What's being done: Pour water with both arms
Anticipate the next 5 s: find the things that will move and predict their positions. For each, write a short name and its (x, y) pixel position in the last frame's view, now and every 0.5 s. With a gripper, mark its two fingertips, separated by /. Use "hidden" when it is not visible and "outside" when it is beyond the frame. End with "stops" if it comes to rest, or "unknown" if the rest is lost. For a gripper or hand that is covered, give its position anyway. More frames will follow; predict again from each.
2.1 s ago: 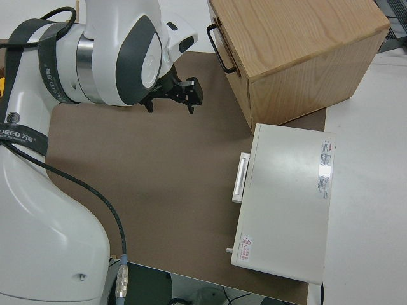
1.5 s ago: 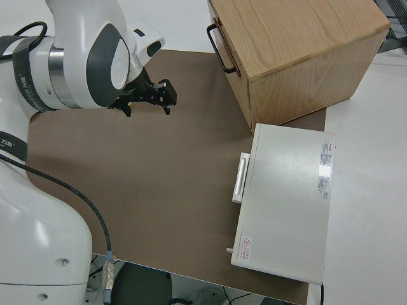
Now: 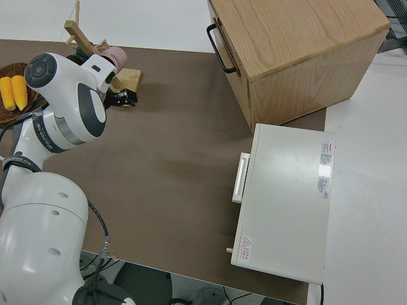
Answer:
pink mug: (113, 59) (113, 59) (113, 59) (113, 59) (113, 59) (113, 59) (113, 59) (117, 60) (122, 60) (128, 61) (135, 62)
robot's right gripper: (132, 105)/(105, 110) (131, 83)/(108, 94) (132, 68)/(109, 79) (131, 62)/(112, 71) (125, 63)/(117, 66) (121, 62)/(120, 62) (122, 61)/(121, 62) (126, 61)/(125, 61) (129, 60)/(128, 60) (134, 58)/(133, 59) (143, 57)/(142, 58)

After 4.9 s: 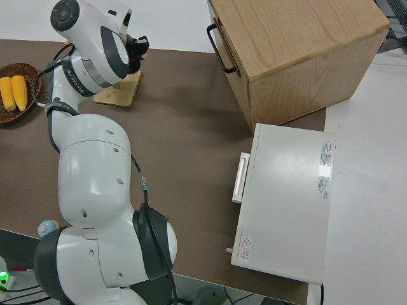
pink mug: (134, 61) (143, 71) (152, 81) (149, 98) (125, 130) (90, 138) (55, 147) (52, 146) (49, 144) stops
robot's right gripper: (141, 57)/(140, 58) (152, 55)/(151, 56) (164, 60)/(162, 61) (169, 96)/(167, 96) (134, 130)/(133, 130) (86, 148)/(85, 147) (59, 155)/(58, 154) (52, 157)/(51, 156) (51, 157)/(46, 153) (51, 154)/(35, 139) (58, 138)/(37, 120)

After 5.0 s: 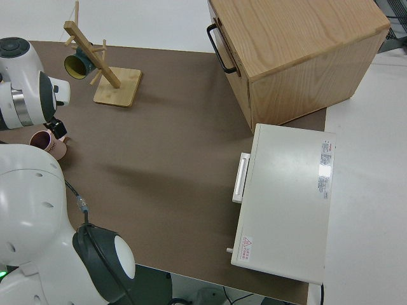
robot's left gripper: outside outside (11, 161)/(0, 153) (17, 171)/(6, 163) (23, 171)/(13, 163) (19, 170)/(9, 163) (18, 170)/(8, 162) (14, 166)/(4, 159) (16, 163)/(5, 156) (17, 169)/(6, 161) (16, 170)/(5, 163)
robot's right gripper: (58, 138)/(37, 120) (104, 122)/(76, 111) (162, 110)/(131, 105) (189, 109)/(155, 106) (199, 109)/(163, 108) (192, 99)/(155, 99) stops

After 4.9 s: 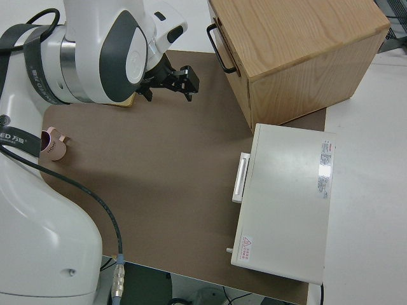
robot's left gripper: (16, 170)/(5, 163) (15, 172)/(4, 164) (16, 172)/(4, 165) (17, 173)/(5, 165) (17, 172)/(5, 165) (17, 171)/(4, 164) (19, 168)/(6, 161) (21, 169)/(8, 162) (21, 165)/(8, 160) (13, 141)/outside outside

